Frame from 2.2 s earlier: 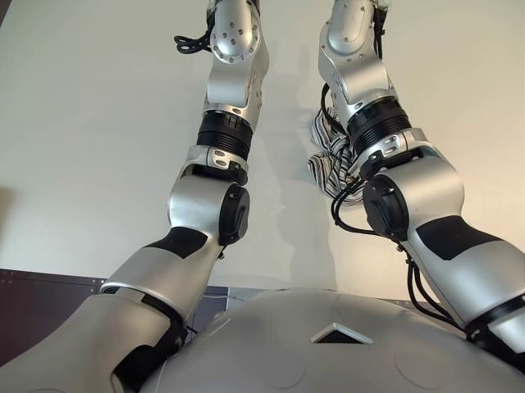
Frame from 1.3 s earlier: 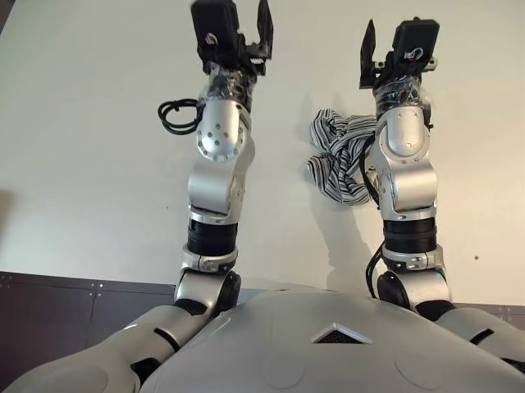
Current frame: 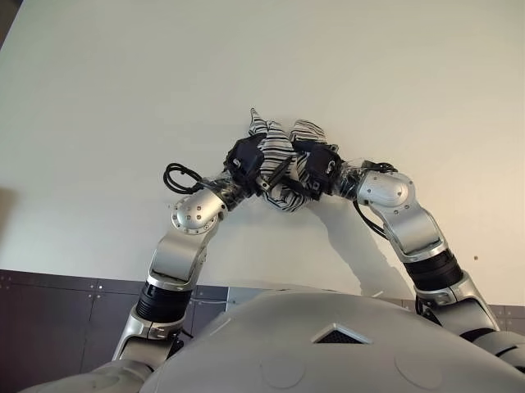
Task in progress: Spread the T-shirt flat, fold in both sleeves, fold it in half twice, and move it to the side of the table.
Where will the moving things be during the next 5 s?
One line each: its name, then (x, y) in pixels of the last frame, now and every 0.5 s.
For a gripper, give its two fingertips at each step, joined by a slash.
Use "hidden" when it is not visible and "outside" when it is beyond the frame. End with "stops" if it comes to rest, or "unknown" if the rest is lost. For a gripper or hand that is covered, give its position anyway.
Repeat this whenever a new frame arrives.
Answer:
black-and-white striped T-shirt: (287, 162) (305, 153) (323, 144) (337, 139) (309, 170) (308, 171) (317, 162) (319, 147) (311, 138) stops
left gripper: (267, 134)/(293, 157) (251, 151)/(274, 174) (234, 169)/(256, 191) (217, 163)/(243, 182) (240, 123)/(269, 150) (232, 134)/(258, 161) (213, 159)/(235, 185) (223, 165)/(240, 193) (215, 153)/(236, 179) (194, 136)/(221, 161) (184, 154)/(209, 176)
right gripper: (281, 178)/(292, 142) (320, 158)/(336, 129) (359, 137)/(380, 116) (342, 149)/(363, 125) (328, 139)/(352, 112) (361, 134)/(388, 106) (405, 133)/(435, 103) (386, 120)/(417, 96) (382, 139)/(403, 107) (332, 165)/(338, 136) (332, 149)/(335, 126)

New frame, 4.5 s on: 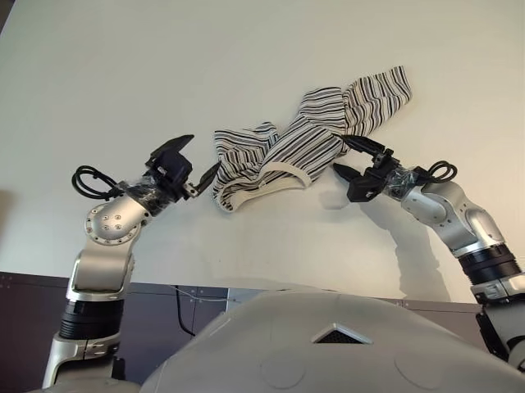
black-and-white striped T-shirt: (308, 138) (308, 138) (308, 138) (308, 138) (308, 138) (325, 153) (313, 147) (294, 137) (283, 137) stops
left gripper: (194, 136)/(221, 161) (184, 154)/(209, 176) (185, 157)/(209, 178) (187, 155)/(212, 177) (185, 156)/(210, 178) (203, 177)/(226, 200) (188, 156)/(212, 181) (165, 123)/(191, 151) (171, 124)/(188, 146) (205, 159)/(201, 167) (207, 162)/(207, 168)
right gripper: (332, 165)/(338, 136) (332, 149)/(335, 126) (332, 140)/(335, 117) (334, 141)/(333, 119) (334, 135)/(329, 121) (401, 172)/(396, 161) (410, 138)/(406, 127) (392, 106)/(388, 95) (359, 142)/(356, 135) (355, 146)/(352, 139) (352, 145)/(349, 138)

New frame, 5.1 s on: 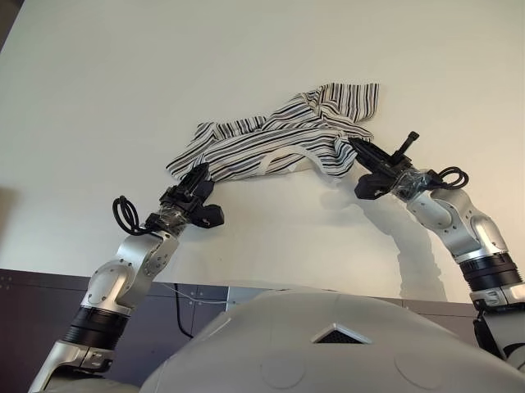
black-and-white striped T-shirt: (282, 138) (282, 136) (297, 84) (319, 28) (305, 7) (297, 55) (294, 119) (292, 166) (294, 149) (284, 160) (295, 174)
left gripper: (208, 163)/(208, 169) (206, 156)/(208, 163) (164, 35)/(173, 44) outside outside outside outside (191, 165)/(211, 183) (183, 138)/(201, 156) (172, 151)/(191, 169) (229, 179)/(242, 197)
right gripper: (351, 145)/(349, 138) (353, 142)/(350, 134) (406, 52)/(415, 41) outside outside outside outside (406, 183)/(421, 158) (404, 152)/(424, 131) (394, 139)/(414, 116) (376, 167)/(389, 144)

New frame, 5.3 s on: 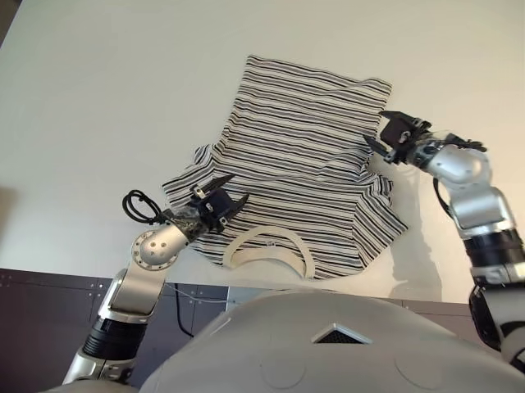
black-and-white striped T-shirt: (295, 174) (303, 158) stops
left gripper: (235, 174)/(249, 194) (212, 140)/(232, 160) (173, 171)/(176, 189) (180, 172)/(181, 186) (187, 173)/(187, 183) (187, 171)/(187, 178) (181, 172)/(182, 183) (189, 176)/(190, 194) (193, 169)/(193, 181) (182, 177)/(186, 185) (176, 186)/(183, 195)
right gripper: (363, 135)/(378, 113) (383, 94)/(406, 73) (381, 127)/(409, 113) (378, 125)/(405, 112) (374, 124)/(400, 110) (370, 124)/(396, 110) (368, 129)/(394, 115) (368, 133)/(394, 120) (366, 131)/(391, 118) (368, 135)/(393, 122) (371, 138)/(397, 126)

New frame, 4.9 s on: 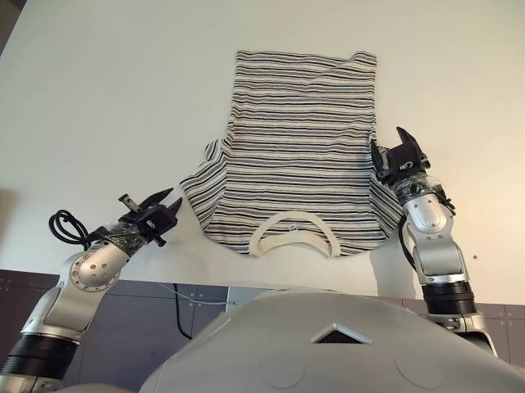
left gripper: (173, 188)/(182, 197) (185, 175)/(188, 187) (199, 164)/(197, 180) (217, 168)/(217, 181) (235, 172)/(237, 182) (232, 168)/(241, 177) (160, 141)/(187, 149) (151, 126)/(179, 129) (152, 127)/(179, 130) (157, 132)/(183, 136) (174, 150)/(190, 161)
right gripper: (372, 139)/(397, 127) (370, 135)/(396, 123) (370, 131)/(396, 120) (375, 133)/(400, 121) (381, 135)/(405, 123) (395, 148)/(417, 134) (431, 197)/(444, 177) (407, 201)/(410, 181) (410, 196)/(409, 186) (411, 194)/(408, 183) (397, 208)/(396, 196)

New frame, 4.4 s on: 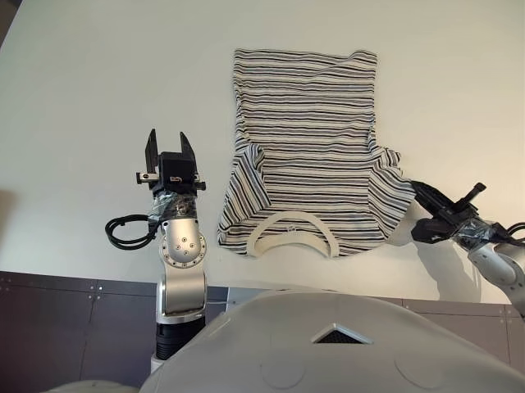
black-and-white striped T-shirt: (308, 157) (305, 156) (302, 154) (299, 153) (299, 153) (299, 152) (299, 148) (300, 144) (301, 138) (303, 132) (295, 160)
left gripper: (154, 129)/(181, 131) (170, 146)/(189, 156) (186, 163)/(197, 182) (203, 181)/(204, 207) (220, 204)/(219, 221) (233, 211)/(230, 221) (226, 159)/(226, 168) (218, 107)/(222, 115) (219, 93)/(227, 103) (183, 90)/(202, 95) (149, 113)/(174, 112)
right gripper: (413, 191)/(411, 181) (400, 205)/(398, 194) (386, 220)/(385, 206) (372, 235)/(372, 219) (361, 236)/(358, 223) (354, 226)/(349, 216) (361, 172)/(361, 163) (369, 119)/(373, 110) (362, 95)/(372, 85) (358, 95)/(368, 80) (346, 174)/(348, 155)

